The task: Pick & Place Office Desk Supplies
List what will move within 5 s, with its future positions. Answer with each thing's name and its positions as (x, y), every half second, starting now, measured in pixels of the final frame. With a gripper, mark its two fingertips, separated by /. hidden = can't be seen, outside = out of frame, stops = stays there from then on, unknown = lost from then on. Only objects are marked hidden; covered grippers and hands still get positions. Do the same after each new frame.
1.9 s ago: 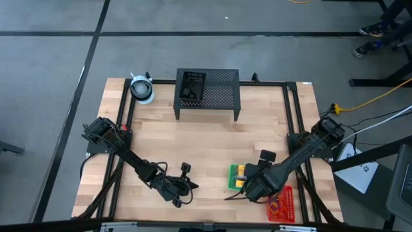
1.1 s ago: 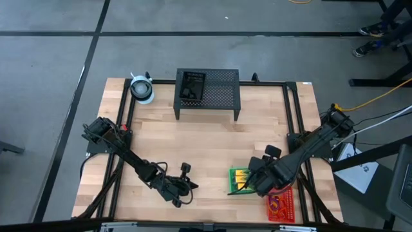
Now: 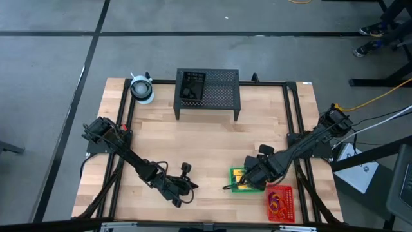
green basket with boxes: (245, 180) (247, 179) (233, 161) (219, 144) (213, 111) (221, 83) (227, 78) (228, 83) (225, 84) (223, 85) (221, 85)
robot's right gripper: (255, 170)/(257, 164) (257, 171)/(258, 166) (254, 170)/(254, 169) (237, 150)/(237, 150) (226, 111)/(227, 111) (234, 88)/(234, 88) (241, 82)/(242, 82) (236, 94)/(236, 94) (234, 95)/(234, 95) (231, 93)/(234, 93) (229, 85)/(233, 85)

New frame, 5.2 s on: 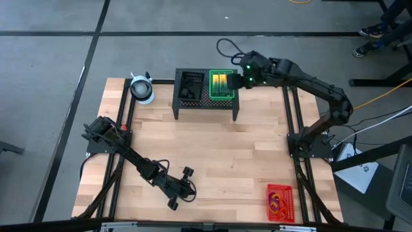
robot's left gripper: (195, 194)/(195, 194) (197, 191)/(197, 191) (182, 173)/(182, 173) (152, 160)/(152, 160) (152, 153)/(152, 153) (155, 150)/(155, 150) (160, 150)/(160, 150) stops
robot's right gripper: (231, 82)/(236, 81) (250, 85)/(250, 85) (247, 84)/(247, 84) (263, 87)/(263, 87) (267, 106)/(267, 106) (259, 103)/(259, 103) (251, 94)/(251, 94) (244, 90)/(244, 90) (229, 90)/(229, 90) (227, 90)/(227, 90) (225, 91)/(225, 91)

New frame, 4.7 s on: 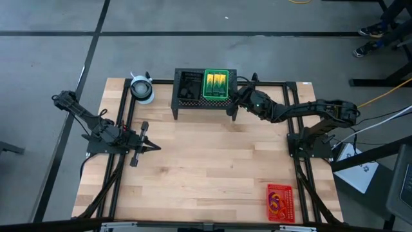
green basket with boxes: (216, 85) (214, 86) (212, 86) (212, 86) (209, 85) (205, 84) stops
black basket: (190, 86) (189, 86) (189, 86) (189, 86) (185, 85) (181, 85) stops
robot's left gripper: (162, 150)/(162, 150) (162, 150)/(162, 150) (162, 150)/(162, 150) (162, 150)/(162, 150) (162, 150)/(162, 150) (161, 151)/(161, 151) (161, 151)/(161, 151) (160, 119)/(160, 119) (162, 103)/(162, 103) (168, 93)/(168, 93) (165, 86)/(165, 86)
robot's right gripper: (226, 90)/(226, 90) (225, 91)/(225, 91) (223, 91)/(223, 91) (227, 88)/(227, 88) (227, 84)/(227, 84) (215, 82)/(215, 82) (229, 77)/(229, 77) (234, 79)/(234, 79) (230, 98)/(230, 98) (231, 107)/(231, 107) (229, 107)/(229, 107)

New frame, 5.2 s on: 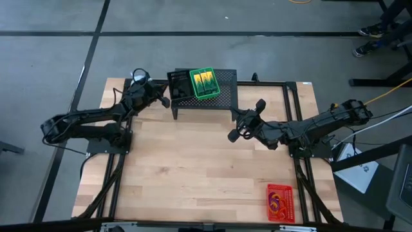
robot's left gripper: (167, 83)/(167, 83) (174, 82)/(174, 82) (173, 80)/(173, 80) (174, 80)/(174, 80) (167, 84)/(167, 84) (172, 94)/(172, 94) (170, 134)/(170, 134) (172, 163)/(171, 165) (172, 185)/(170, 192) stops
robot's right gripper: (229, 107)/(229, 107) (229, 107)/(229, 107) (228, 108)/(228, 108) (228, 108)/(228, 108) (232, 110)/(232, 109) (230, 114)/(234, 110) (231, 144)/(234, 139) (234, 169)/(237, 165) (269, 184)/(274, 181) (282, 206)/(287, 204) (288, 209)/(294, 208)

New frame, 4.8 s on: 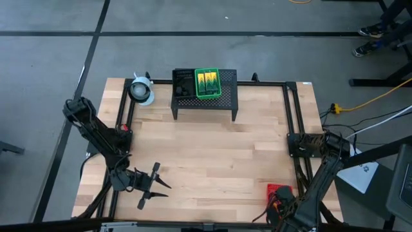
red basket with rubber bands: (281, 203) (283, 203) (285, 203) (285, 203) (285, 203) (286, 203) (287, 204) (288, 204) (284, 201) (263, 185) (242, 168)
robot's right gripper: (287, 209)/(292, 207) (288, 210)/(294, 208) (282, 209)/(287, 207) (292, 198)/(298, 196) (297, 203)/(303, 201) (299, 204)/(305, 202) (276, 198)/(281, 196) (272, 200)/(279, 198) (272, 201)/(275, 200) (253, 189)/(253, 189) (231, 172)/(231, 172)

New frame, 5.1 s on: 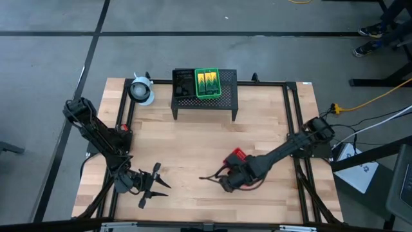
red basket with rubber bands: (241, 168) (241, 168) (241, 168) (244, 156) (249, 137) (254, 118) (252, 104) (246, 93) (239, 81) (235, 79) (230, 81)
robot's right gripper: (231, 173)/(232, 172) (239, 168)/(245, 163) (248, 168)/(254, 162) (249, 166)/(253, 162) (250, 156)/(250, 156) (265, 128)/(266, 128) (265, 102)/(266, 102) (253, 89)/(253, 89) (248, 86)/(248, 86) (243, 85)/(243, 85) (238, 88)/(238, 88)

